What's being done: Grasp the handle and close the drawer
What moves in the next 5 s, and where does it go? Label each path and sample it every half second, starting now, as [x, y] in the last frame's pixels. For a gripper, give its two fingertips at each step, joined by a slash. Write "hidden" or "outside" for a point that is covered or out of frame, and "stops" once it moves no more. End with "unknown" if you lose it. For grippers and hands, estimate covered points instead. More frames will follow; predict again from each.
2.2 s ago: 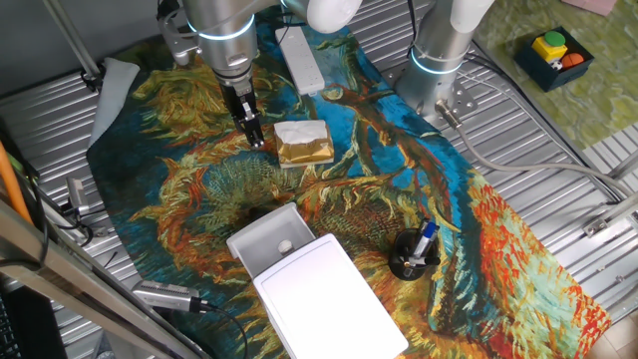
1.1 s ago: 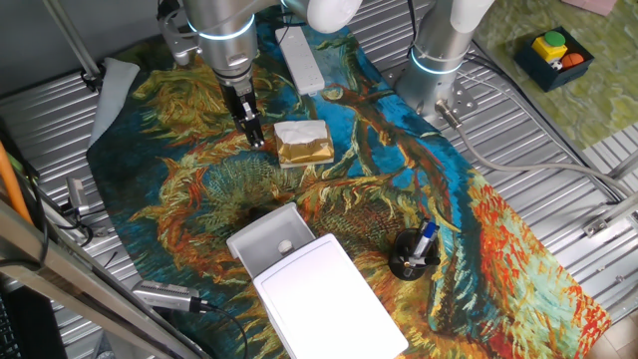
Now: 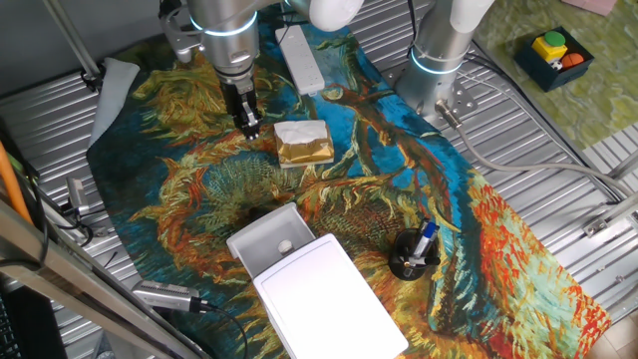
gripper: [250, 139]/[242, 126] [247, 132]/[247, 132] [248, 131]/[248, 131] [244, 132]/[244, 132] [233, 134]/[233, 134] [230, 137]/[215, 135] [226, 138]/[211, 137] [226, 138]/[211, 137] [226, 138]/[211, 137] [226, 138]/[211, 137] [219, 145]/[201, 145]

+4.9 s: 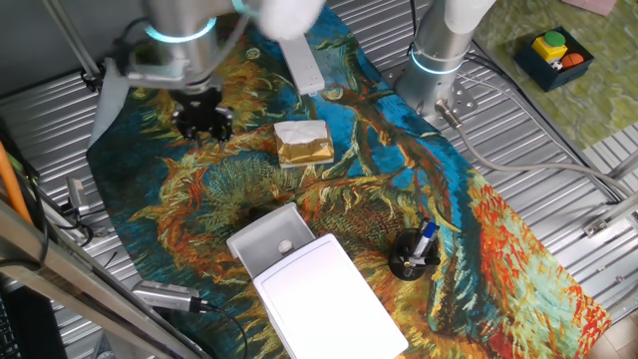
gripper: [219, 146]/[201, 146] [222, 141]/[204, 142] [222, 141]/[204, 141] [221, 141]/[203, 141] [222, 140]/[203, 140] [224, 147]/[206, 148] [228, 153]/[209, 154] [232, 162]/[214, 164] [234, 169]/[216, 171] [241, 180]/[223, 181] [243, 183]/[226, 184]

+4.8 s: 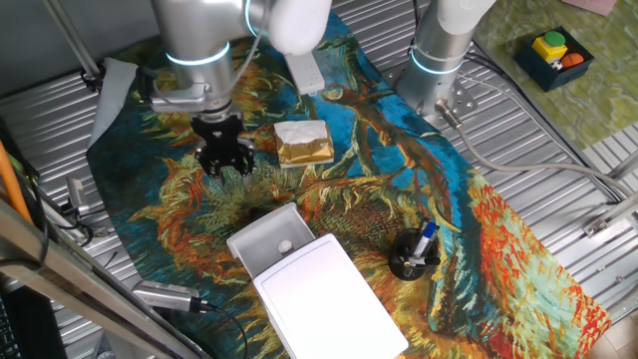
gripper: [243, 183]/[225, 184] [243, 183]/[225, 184] [243, 182]/[226, 184] [244, 181]/[226, 186] [243, 181]/[226, 185] [243, 180]/[226, 185] [243, 184]/[226, 190] [242, 189]/[225, 195] [242, 195]/[225, 203] [245, 195]/[229, 203] [247, 195]/[231, 202]

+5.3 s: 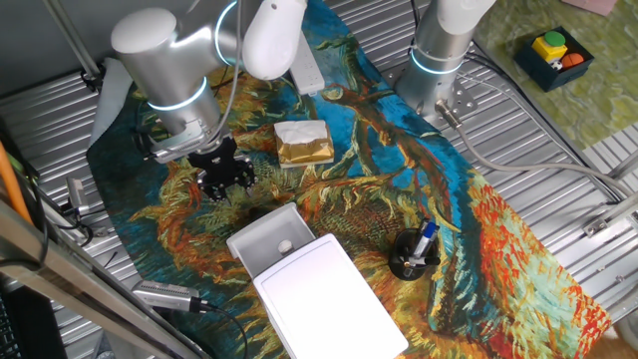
gripper: [248, 195]/[232, 202] [250, 197]/[234, 205] [252, 202]/[236, 209] [254, 204]/[238, 211] [256, 204]/[240, 211] [258, 203]/[242, 211] [263, 200]/[240, 211] [264, 200]/[240, 211] [263, 203]/[242, 212] stops

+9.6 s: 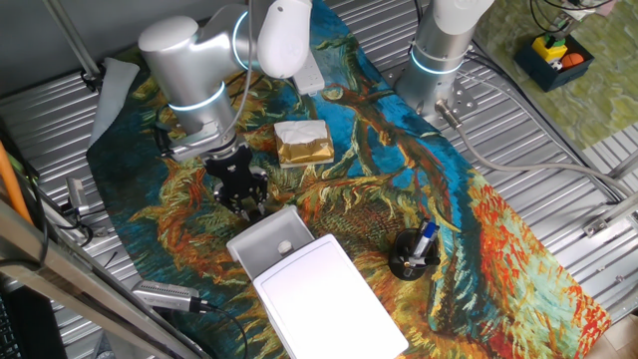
yellow box with green button: [549, 49] [549, 49] [550, 48] [551, 46] [556, 41] [565, 34] [575, 27] [577, 25] [578, 23] [579, 23] [584, 19]

